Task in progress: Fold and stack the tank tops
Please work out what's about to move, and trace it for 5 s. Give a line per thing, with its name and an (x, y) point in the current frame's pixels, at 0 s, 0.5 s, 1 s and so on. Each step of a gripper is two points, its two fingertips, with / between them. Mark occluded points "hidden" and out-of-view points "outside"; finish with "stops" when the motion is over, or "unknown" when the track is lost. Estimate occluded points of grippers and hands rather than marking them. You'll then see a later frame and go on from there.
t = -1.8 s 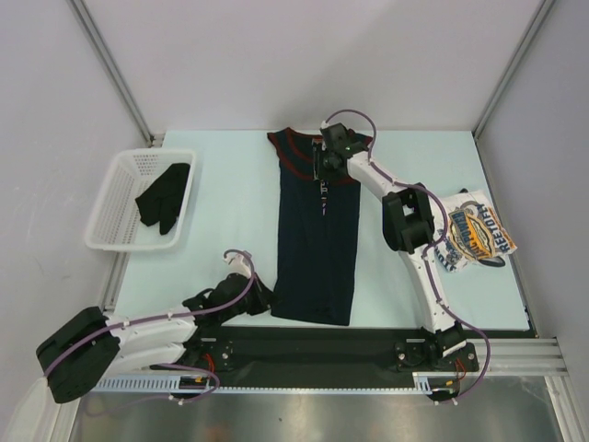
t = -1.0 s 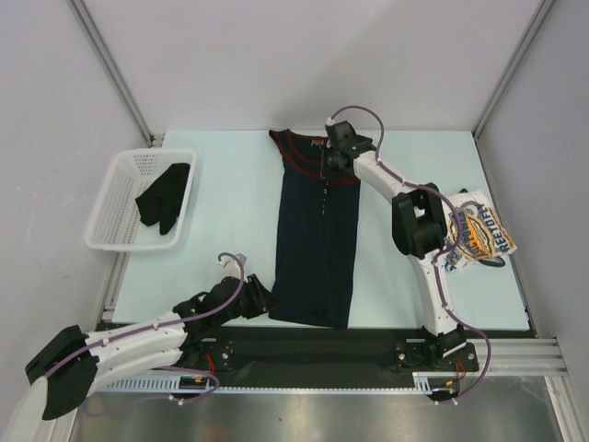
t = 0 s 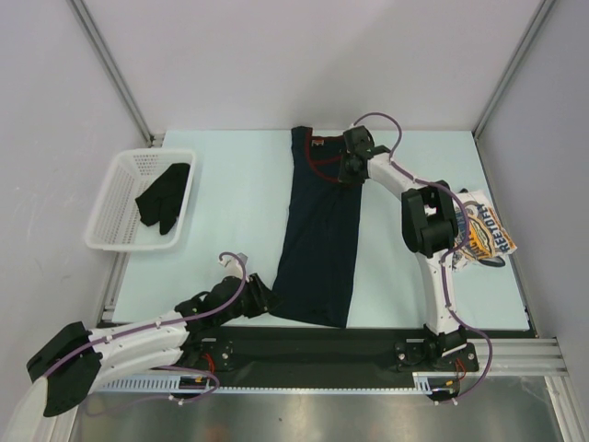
robot's left gripper: (273, 302)/(281, 299) (278, 306)/(279, 306) (274, 312)/(278, 310) (276, 314)/(282, 312) (279, 316)/(281, 315) (289, 323)/(292, 323) (285, 328)/(296, 326) (276, 317)/(287, 315) (275, 310)/(287, 309) (276, 310)/(288, 310) (281, 310)/(292, 310)
robot's right gripper: (343, 183)/(343, 183) (344, 187)/(344, 187) (340, 187)/(351, 189) (349, 199)/(365, 203) (353, 202)/(358, 204) (361, 195)/(365, 197) (360, 223)/(372, 225) (335, 285)/(347, 284) (335, 296)/(336, 296) (341, 304)/(341, 304) (346, 317)/(347, 317)

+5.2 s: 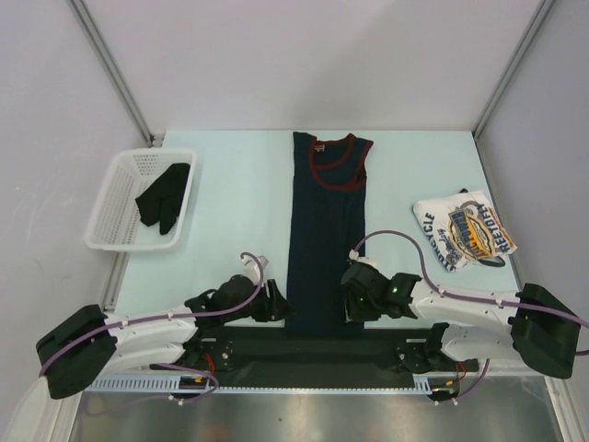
navy tank top with red trim: (328, 234) (328, 234) (328, 234) (328, 223) (328, 211) (329, 200) (329, 193) stops
robot's left gripper: (284, 310)/(295, 310) (285, 313)/(295, 313) (289, 322)/(295, 321) (288, 324)/(288, 324) (287, 297)/(287, 297) (305, 215)/(305, 215) (301, 192)/(301, 192) (303, 176)/(303, 176) (297, 192)/(308, 187) (283, 211)/(305, 205) (291, 238)/(306, 235)
robot's right gripper: (343, 318)/(353, 318) (349, 321)/(366, 320) (358, 330)/(370, 330) (359, 329)/(359, 329) (352, 281)/(352, 281) (360, 214)/(360, 214) (358, 190)/(358, 190) (363, 180)/(363, 180) (358, 193)/(369, 197) (359, 211)/(376, 217) (359, 244)/(362, 245)

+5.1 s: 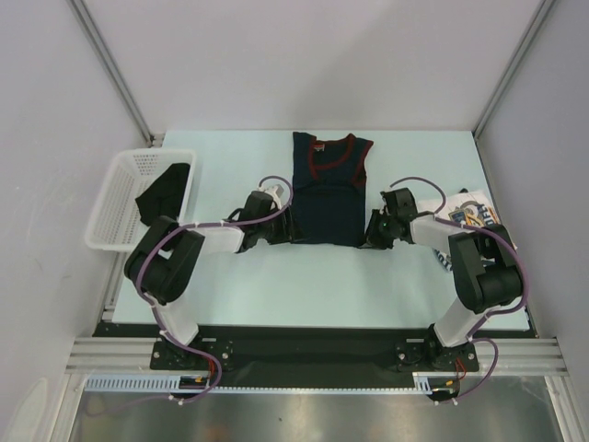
navy tank top with red trim: (329, 191) (329, 195) (330, 212) (324, 228) (322, 231) (320, 227) (322, 217) (320, 203) (319, 199) stops
robot's left gripper: (293, 238)/(305, 236) (297, 242)/(297, 242) (299, 258)/(299, 258) (295, 282)/(295, 282) (290, 303)/(290, 303) (293, 258)/(293, 258) (291, 213)/(291, 213) (288, 188)/(288, 188) (286, 176)/(286, 176) (267, 182)/(288, 172) (268, 187)/(291, 178)
robot's right gripper: (360, 245)/(361, 245) (362, 248)/(362, 248) (366, 254)/(366, 254) (369, 276)/(369, 276) (370, 294)/(370, 294) (367, 239)/(367, 239) (361, 189)/(361, 189) (351, 164)/(351, 164) (348, 162)/(348, 162) (339, 155)/(356, 164) (348, 176)/(369, 183)

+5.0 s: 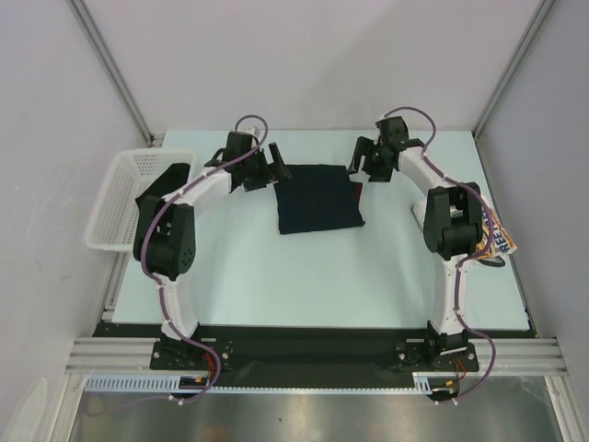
navy tank top with red trim: (318, 199) (318, 199) (317, 198) (296, 212) (291, 217) (291, 217) (291, 217) (285, 219) stops
white printed tank top: (465, 230) (465, 230) (465, 230) (465, 230) (465, 230) (465, 230) (461, 228) (392, 233) (384, 235) stops
robot's left gripper: (267, 185)/(290, 176) (276, 202)/(296, 194) (289, 198)/(290, 197) (265, 212)/(265, 212) (261, 218)/(261, 218) (260, 219)/(260, 219) (260, 220)/(260, 220) (254, 220)/(254, 220) stops
robot's right gripper: (348, 174)/(369, 180) (342, 189)/(359, 196) (341, 194)/(342, 194) (314, 209)/(329, 211) (379, 194)/(399, 199) (404, 204)/(423, 203) (413, 213)/(413, 213) (348, 252)/(348, 252) (338, 272)/(353, 260) (312, 202)/(336, 201) (305, 208)/(329, 210)

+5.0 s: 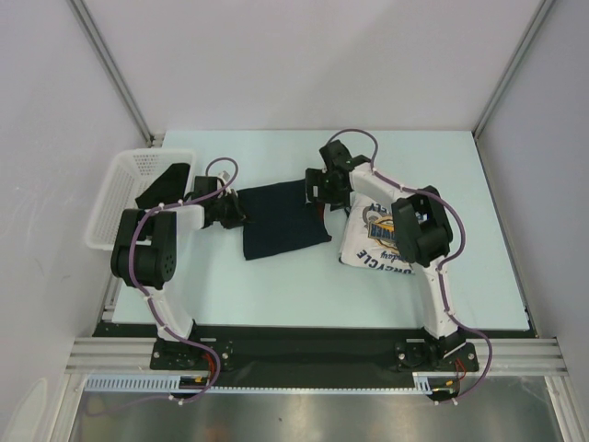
navy tank top with red trim: (283, 220) (283, 220) (287, 214) (292, 208) (335, 213) (376, 223) (386, 233) (388, 235) (388, 235) (393, 236) (445, 248)
robot's left gripper: (252, 221)/(252, 221) (252, 221)/(253, 221) (256, 220)/(256, 220) (270, 209)/(271, 209) (305, 204)/(305, 204) (358, 214)/(359, 214) (360, 225)/(361, 225) (352, 226)/(364, 226) (335, 213)/(357, 214) (303, 214)/(326, 213) (292, 212)/(315, 211)
robot's right gripper: (306, 208)/(330, 209) (302, 209)/(321, 210) (305, 212)/(305, 212) (307, 192)/(307, 192) (357, 202)/(357, 202) (408, 220)/(408, 220) (419, 233)/(419, 233) (418, 233)/(429, 241) (424, 226)/(442, 242) (425, 237)/(425, 237) (495, 247)/(498, 278)

